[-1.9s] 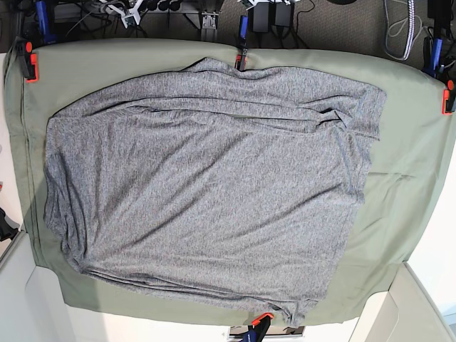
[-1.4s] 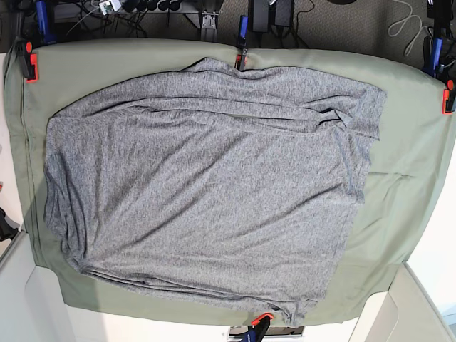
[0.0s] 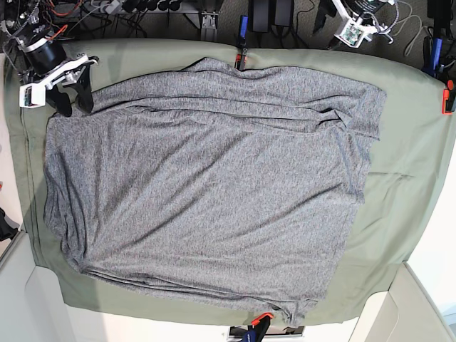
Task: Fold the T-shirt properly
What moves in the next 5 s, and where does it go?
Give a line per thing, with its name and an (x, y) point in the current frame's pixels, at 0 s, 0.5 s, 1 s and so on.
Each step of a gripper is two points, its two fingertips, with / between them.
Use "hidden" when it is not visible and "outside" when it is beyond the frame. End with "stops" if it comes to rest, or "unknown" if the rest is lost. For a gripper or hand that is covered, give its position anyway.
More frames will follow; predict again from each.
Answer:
grey long-sleeved T-shirt: (208, 182) (208, 182) (208, 182) (208, 182) (208, 182) (208, 182) (208, 182) (208, 187) (207, 194) (207, 201) (207, 204)
robot's left gripper: (325, 45)/(308, 34) (357, 81)/(333, 65) (361, 101)/(335, 84) (364, 114)/(340, 103) (384, 120)/(362, 111) (386, 123)/(365, 116) (369, 111)/(361, 109) (391, 123)/(390, 123) (379, 161)/(378, 161) (369, 184)/(368, 184) (374, 185)/(367, 183)
robot's right gripper: (83, 109)/(66, 112) (67, 128)/(41, 127) (67, 130)/(40, 128) (61, 130)/(36, 123) (70, 124)/(46, 115) (76, 126)/(53, 116) (74, 124)/(57, 116) (71, 124)/(70, 124) (55, 153)/(55, 153) (56, 164)/(56, 164) (59, 170)/(57, 169)

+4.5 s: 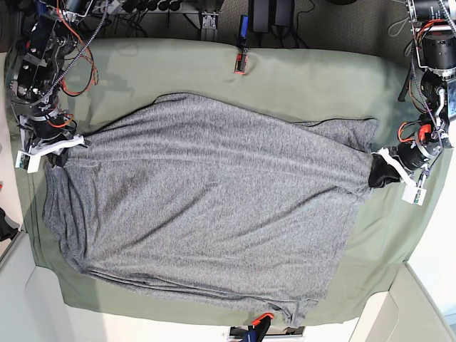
grey long-sleeved T-shirt: (207, 201) (207, 204) (207, 204) (207, 204) (207, 204) (207, 204) (207, 204) (207, 204) (207, 204) (206, 209) (206, 221)
robot's left gripper: (369, 184)/(368, 184) (374, 185)/(367, 183) (387, 178)/(372, 176) (395, 134)/(380, 131) (381, 122)/(366, 120) (373, 123)/(357, 120) (378, 135)/(364, 135) (374, 138)/(365, 140) (371, 138)/(363, 140) (373, 138)/(364, 139) (388, 162)/(387, 162)
robot's right gripper: (56, 164)/(56, 164) (59, 170)/(57, 169) (70, 180)/(53, 172) (88, 173)/(71, 167) (64, 147)/(47, 139) (96, 147)/(78, 141) (93, 147)/(75, 140) (91, 157)/(78, 151) (82, 144)/(64, 138) (86, 160)/(70, 153) (66, 173)/(66, 173)

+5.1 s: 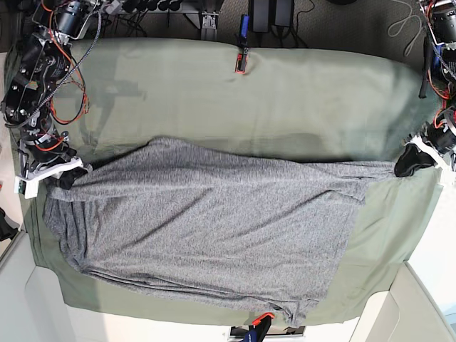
grey long-sleeved T-shirt: (206, 223) (204, 229) (202, 237) (202, 236) (201, 236) (200, 236) (202, 235) (209, 226) (219, 201) (223, 175) (221, 165)
robot's left gripper: (396, 171)/(394, 171) (371, 206)/(369, 206) (362, 229)/(358, 228) (382, 241)/(369, 241) (368, 197)/(355, 196) (347, 200)/(332, 198) (345, 203)/(343, 202) (391, 206)/(389, 206) (414, 154)/(413, 154) (427, 122)/(426, 121) (413, 113)/(408, 112)
robot's right gripper: (63, 184)/(62, 184) (66, 204)/(65, 204) (61, 209)/(60, 209) (60, 226)/(39, 215) (55, 180)/(34, 169) (60, 173)/(40, 162) (53, 168)/(51, 167) (39, 161)/(38, 160) (36, 124)/(35, 123) (39, 98)/(37, 98) (39, 95)/(33, 94)

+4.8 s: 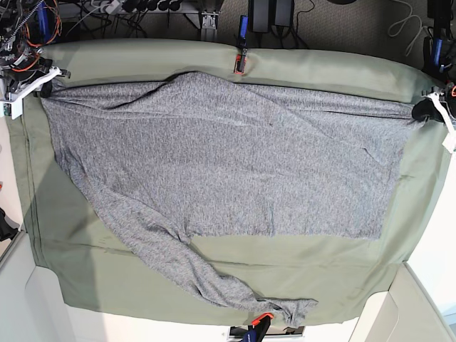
grey long-sleeved T-shirt: (221, 166) (220, 163) (220, 163) (220, 163) (220, 163) (220, 163) (220, 163) (221, 159) (221, 151) (215, 138) (215, 138)
robot's left gripper: (416, 115)/(415, 115) (419, 119)/(406, 115) (430, 169)/(417, 165) (428, 190)/(415, 189) (394, 220)/(379, 219) (377, 218)/(363, 218) (360, 224)/(358, 224) (382, 228)/(380, 228) (400, 201)/(399, 200) (388, 163)/(387, 162) (392, 168)/(382, 161)
robot's right gripper: (38, 94)/(36, 94) (43, 102)/(24, 98) (31, 178)/(12, 172) (84, 195)/(67, 189) (97, 188)/(80, 182) (98, 187)/(81, 181) (90, 184)/(89, 183) (82, 185)/(81, 185) (76, 156)/(75, 156) (64, 124)/(63, 124) (72, 147)/(52, 147)

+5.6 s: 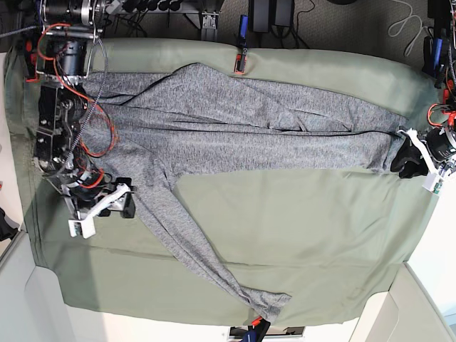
grey long-sleeved T-shirt: (215, 138) (218, 136) (220, 134) (221, 131) (221, 130) (221, 130) (222, 130) (223, 130) (224, 128) (225, 126) (226, 124)
robot's left gripper: (399, 174)/(389, 168) (396, 174)/(386, 168) (393, 174)/(384, 169) (392, 178)/(382, 173) (390, 189)/(376, 181) (358, 208)/(343, 199) (277, 238)/(260, 230) (263, 230)/(244, 223) (240, 226)/(238, 226) (303, 231)/(301, 231) (357, 172)/(355, 171)
robot's right gripper: (124, 216)/(104, 214) (167, 207)/(157, 206) (206, 203)/(204, 203) (237, 127)/(234, 128) (156, 169)/(136, 170) (85, 143)/(85, 143) (88, 126)/(88, 126) stops

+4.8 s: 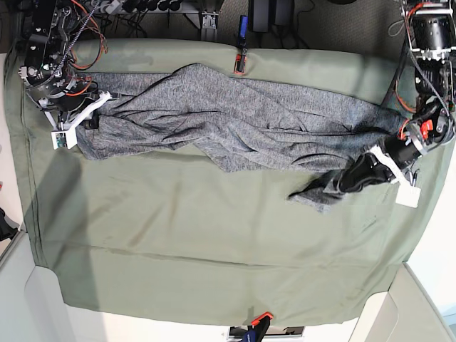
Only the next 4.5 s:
grey long-sleeved T-shirt: (226, 125) (226, 122) (226, 122) (226, 122) (226, 122) (225, 122) (222, 122) (222, 122) (236, 124) (232, 125)
robot's left gripper: (343, 189)/(341, 189) (370, 151)/(369, 150) (377, 146)/(376, 145) (384, 155)/(371, 152) (425, 141)/(412, 145) (399, 130)/(390, 137) (371, 134)/(361, 138) (348, 143)/(346, 143) (398, 158)/(396, 159) (372, 173)/(368, 171)
robot's right gripper: (91, 129)/(91, 129) (91, 129)/(91, 129) (91, 129)/(91, 129) (91, 129)/(91, 129) (95, 129)/(95, 129) (95, 129)/(95, 129) (97, 129)/(97, 129) stops

